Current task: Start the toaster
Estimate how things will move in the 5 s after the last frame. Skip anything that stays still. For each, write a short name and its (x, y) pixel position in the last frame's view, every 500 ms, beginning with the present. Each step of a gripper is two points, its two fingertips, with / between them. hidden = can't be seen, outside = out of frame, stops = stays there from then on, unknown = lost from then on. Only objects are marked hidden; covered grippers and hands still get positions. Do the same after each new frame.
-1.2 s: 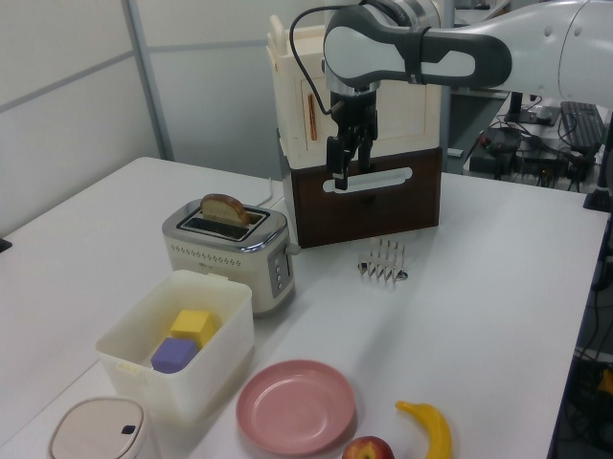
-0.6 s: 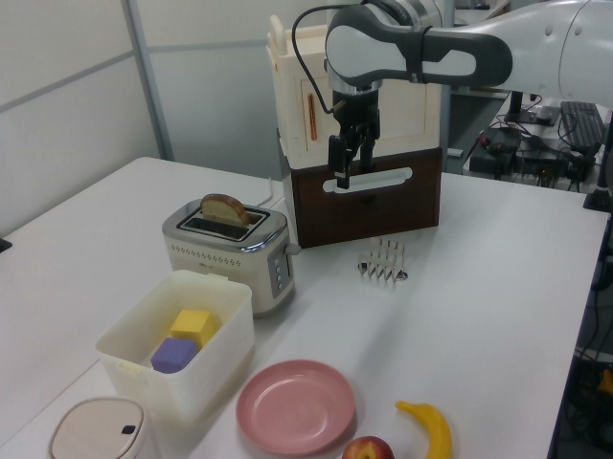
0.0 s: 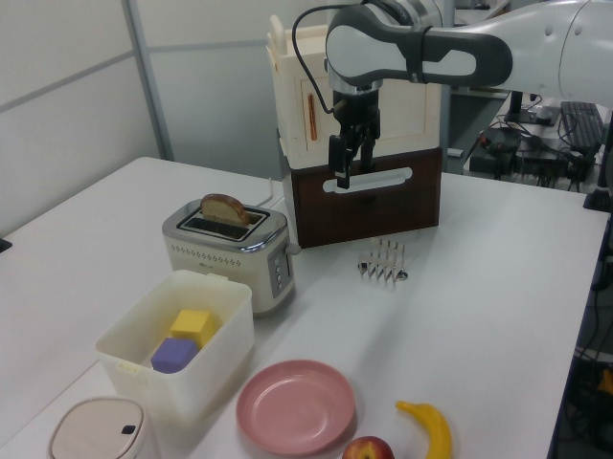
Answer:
toaster lever: (293, 249) (293, 249) (293, 249) (293, 249) (293, 249) (293, 249) (293, 249) (294, 254) (295, 265) (296, 274) (295, 267)
slice of bread: (225, 214) (225, 214) (225, 214) (225, 214) (225, 214) (225, 214) (225, 214) (226, 218) (229, 224) stops
gripper: (366, 166)/(345, 187) (370, 168)/(352, 185) (368, 186)/(368, 186) (351, 201)/(351, 201) (330, 218)/(330, 218) (316, 232)/(315, 232) (305, 241)/(304, 241) (297, 247)/(296, 247) (298, 260)/(298, 260) (300, 270)/(300, 270) (298, 266)/(298, 266)

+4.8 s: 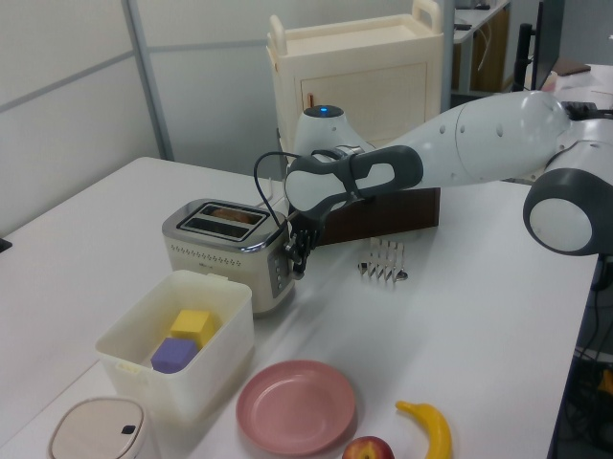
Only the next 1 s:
toaster lever: (296, 274) (294, 254) (293, 248)
slice of bread: (232, 229) (226, 217) (224, 213)
gripper: (299, 269)/(299, 269) (295, 251)/(294, 252) (308, 215)/(305, 218)

